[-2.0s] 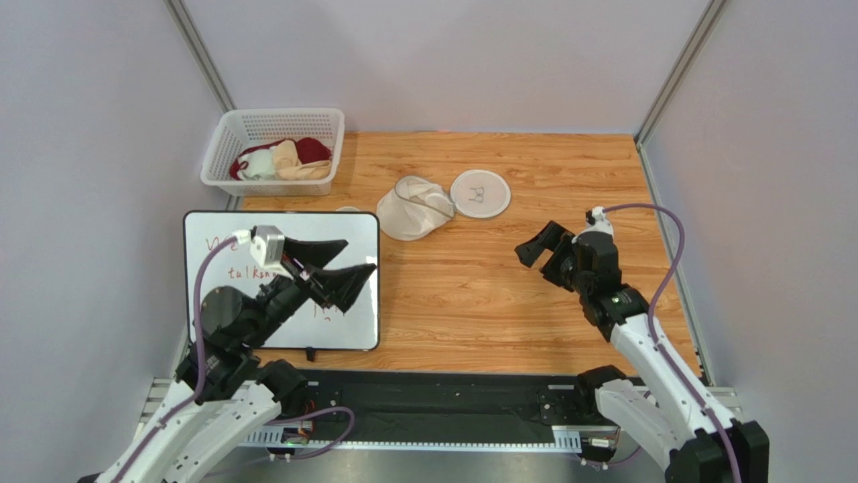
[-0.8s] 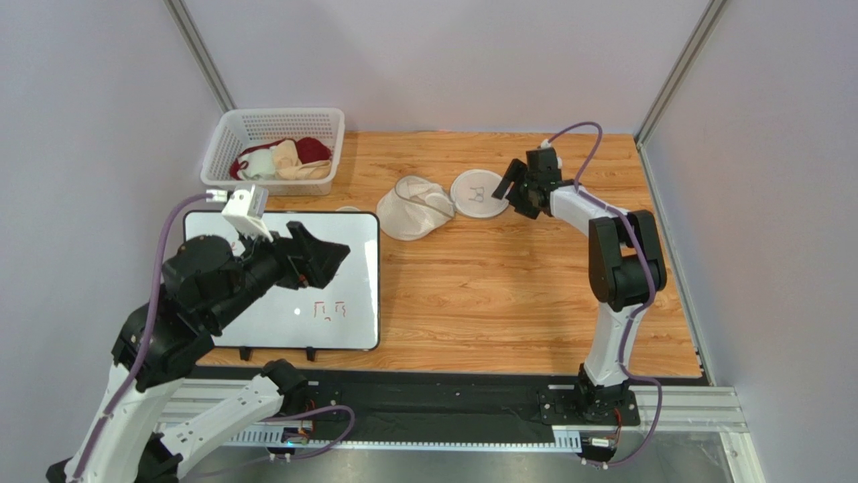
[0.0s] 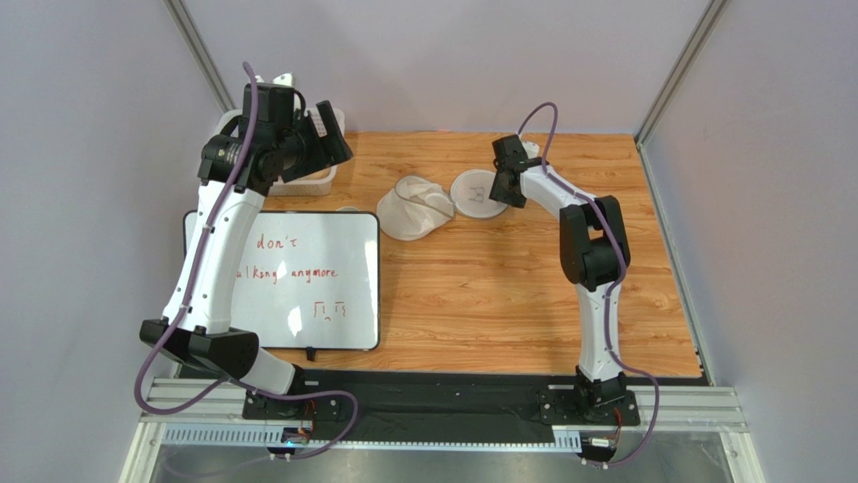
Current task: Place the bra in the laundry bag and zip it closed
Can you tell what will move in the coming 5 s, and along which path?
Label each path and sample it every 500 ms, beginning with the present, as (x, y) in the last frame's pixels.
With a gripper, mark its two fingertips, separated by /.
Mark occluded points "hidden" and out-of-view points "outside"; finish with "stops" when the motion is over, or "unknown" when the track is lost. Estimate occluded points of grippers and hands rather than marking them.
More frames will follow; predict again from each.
beige bra: (300, 161) (300, 161) (300, 161) (300, 161) (300, 161) (300, 161) (301, 161) (303, 161) (320, 133) (376, 126) (469, 205)
white mesh laundry bag with round lid: (441, 204) (449, 219) (461, 233) stops
robot's left gripper: (314, 166)/(349, 152) (296, 172)/(330, 155) (297, 149)/(325, 132) (292, 135)/(319, 125) (286, 170)/(307, 161) (286, 176)/(307, 171) (287, 171)/(300, 168) (296, 151)/(296, 151) (322, 102)/(322, 102) (376, 53)/(376, 53) (495, 155)/(495, 155)
robot's right gripper: (501, 200)/(514, 204) (520, 220)/(520, 220) (502, 234)/(534, 238) (495, 232)/(532, 234) (500, 222)/(538, 227) (505, 225)/(541, 231) (505, 229)/(541, 234) (502, 229)/(537, 235) (497, 233)/(531, 239) (494, 228)/(528, 235) (527, 256)/(563, 268)

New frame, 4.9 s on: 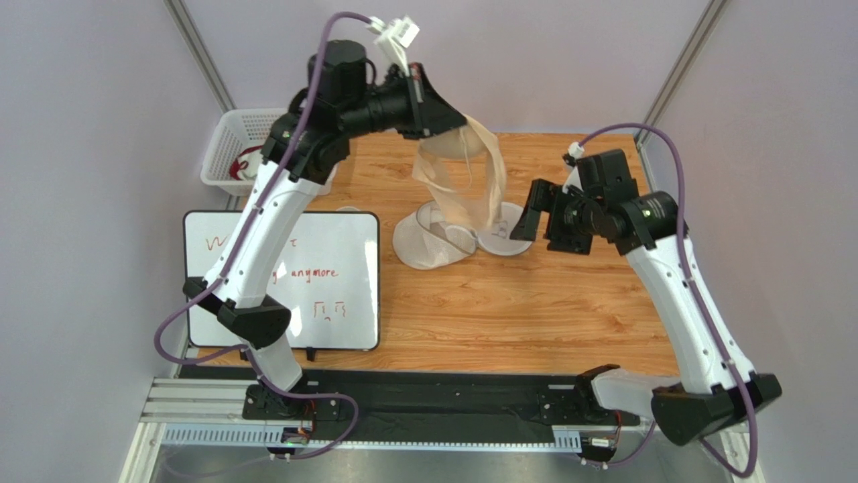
beige bra: (460, 168) (500, 328) (483, 330) (470, 346) (447, 379) (430, 402) (418, 425) (432, 421) (452, 412) (468, 405) (471, 383)
robot's left gripper: (466, 119)/(466, 119) (515, 290)/(515, 290) (464, 319)/(464, 319) (474, 329)/(474, 329) (446, 356)/(446, 356) (435, 380)/(435, 380) (425, 393)/(425, 393) (427, 396)/(427, 396) (437, 336)/(431, 380) (438, 362)/(423, 407) (449, 400)/(431, 425)
robot's right gripper: (514, 236)/(550, 246) (553, 285)/(589, 301) (513, 335)/(542, 348) (493, 323)/(515, 323) (493, 343)/(496, 320) (468, 367)/(459, 338) (456, 375)/(444, 339) (455, 402)/(432, 367) (454, 381)/(454, 381) (476, 379)/(476, 379) (480, 355)/(480, 355)

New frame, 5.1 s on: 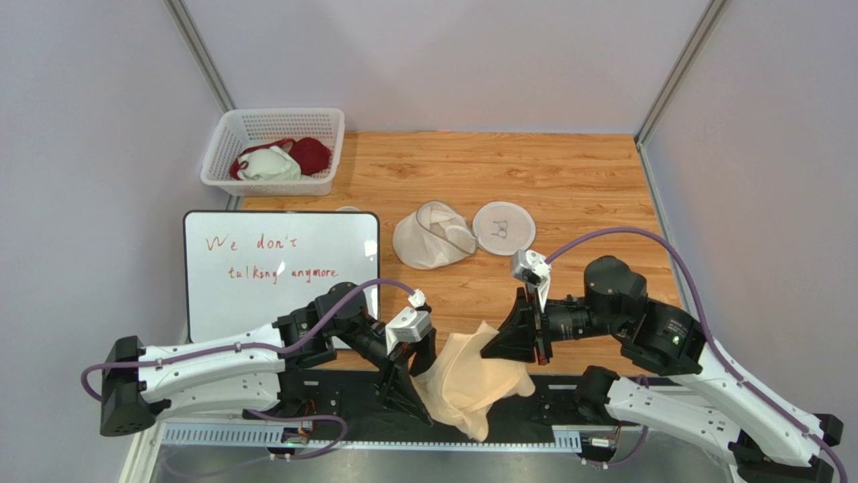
beige bra: (471, 378) (483, 350) (487, 324) (489, 328) (489, 330) (487, 333) (484, 336) stops
robot's left gripper: (449, 401)/(434, 422) (470, 371)/(470, 371) (486, 322)/(486, 322) (474, 302)/(490, 308) (445, 305)/(455, 310) (451, 325)/(451, 325) (456, 323)/(456, 323) (431, 310)/(445, 315) (427, 314)/(450, 321) (430, 317)/(459, 320) (436, 318)/(461, 319)
robot's right gripper: (481, 351)/(481, 351) (502, 318)/(502, 318) (511, 298)/(511, 298) (527, 297)/(527, 297) (532, 300)/(532, 300) (525, 307)/(527, 306) (476, 316)/(489, 314) (455, 322)/(483, 321) (477, 318)/(504, 323) (476, 323)/(502, 328) (474, 325)/(499, 330)

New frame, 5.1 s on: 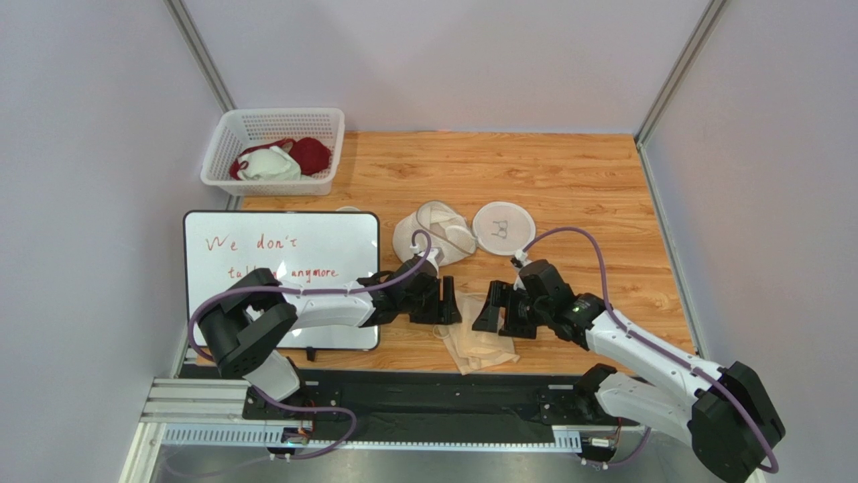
beige bra: (479, 335) (479, 335) (473, 334) (467, 333) hidden hidden (473, 330) (498, 314) (524, 291) (530, 256) (534, 252)
robot's left gripper: (439, 317)/(460, 318) (446, 316)/(451, 317) (444, 314)/(444, 314) (441, 313)/(441, 313) (441, 315)/(441, 315) (444, 318)/(444, 318) (428, 309)/(440, 309) (378, 300)/(396, 301) (402, 255)/(426, 255) (431, 225)/(454, 226) (418, 235)/(439, 235)
robot's right gripper: (473, 327)/(498, 332) (473, 330)/(498, 334) (468, 332)/(499, 325) (448, 346)/(481, 323) (434, 345)/(470, 322) (441, 333)/(469, 320) (469, 324)/(470, 324) (507, 307)/(507, 307) (537, 277)/(537, 277) (544, 242)/(545, 243) (548, 239)/(548, 239)

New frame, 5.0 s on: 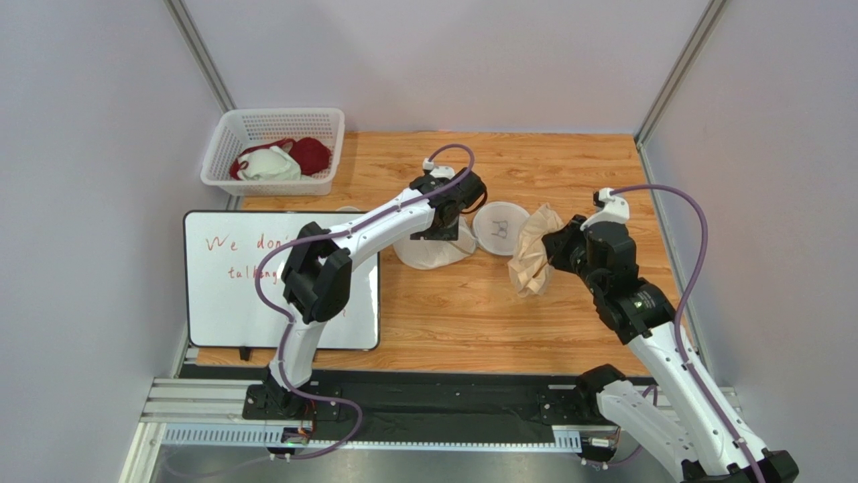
beige bra: (534, 252) (532, 258) (529, 261) (523, 270) (521, 284) (524, 281) (505, 302) (492, 333) (479, 334) (463, 293) (481, 256)
white mesh laundry bag with round lid: (461, 233) (461, 233) (461, 233) (468, 243) (493, 273) (499, 287) stops
robot's left gripper: (418, 236)/(440, 236) (416, 237)/(441, 236) (420, 231)/(440, 229) (449, 241)/(449, 241) (492, 269)/(492, 269) (471, 287)/(482, 293) (457, 255)/(481, 280) (462, 294)/(473, 319) (480, 323)/(481, 328) (458, 286)/(458, 286) (480, 234)/(480, 234)
robot's right gripper: (548, 239)/(549, 239) (546, 245)/(546, 245) (543, 247)/(544, 247) (537, 252)/(538, 252) (530, 270)/(530, 270) (539, 262)/(539, 262) (513, 278)/(513, 278) (490, 311)/(490, 311) (479, 314)/(479, 314) (511, 264)/(544, 272) (557, 278)/(584, 299)

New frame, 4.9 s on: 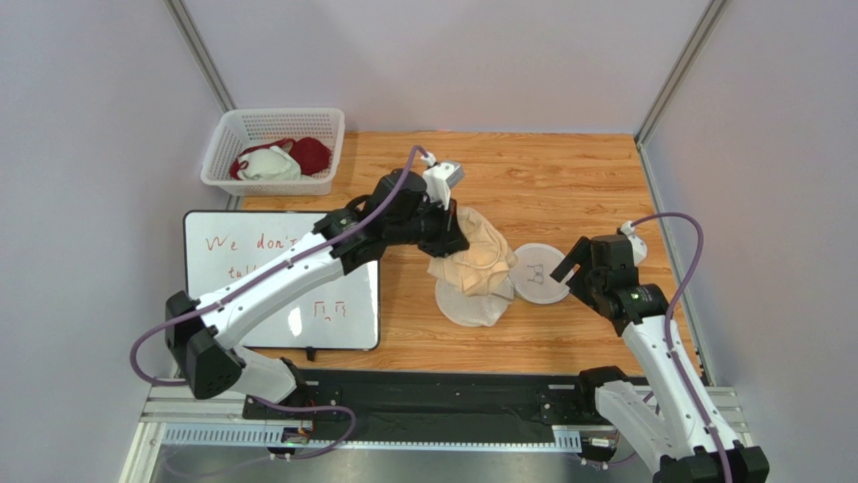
beige bra: (473, 256) (498, 255) (505, 257) (493, 272) (488, 285) (493, 290) (496, 295) (496, 299) (503, 300) (511, 300) (512, 309)
white mesh laundry bag with round lid: (499, 284) (499, 284) (499, 284) (499, 286) (501, 291) (503, 299) (506, 309) (501, 318) stops
robot's left gripper: (467, 245)/(467, 245) (499, 241)/(499, 241) (505, 244)/(505, 244) (491, 265)/(491, 265) (479, 284)/(479, 284) (494, 285)/(494, 285) (496, 291)/(496, 291) (501, 292)/(501, 292) (486, 277)/(498, 288) (449, 274)/(468, 281) (468, 289)/(468, 289)
robot's right gripper: (555, 272)/(584, 293) (564, 290)/(577, 304) (554, 287)/(563, 296) (563, 289)/(563, 289) (566, 268)/(566, 268) (550, 273)/(558, 279) (527, 261)/(553, 275) (496, 292)/(510, 298) (509, 302)/(510, 302) (518, 306)/(518, 306) (515, 317)/(516, 317)

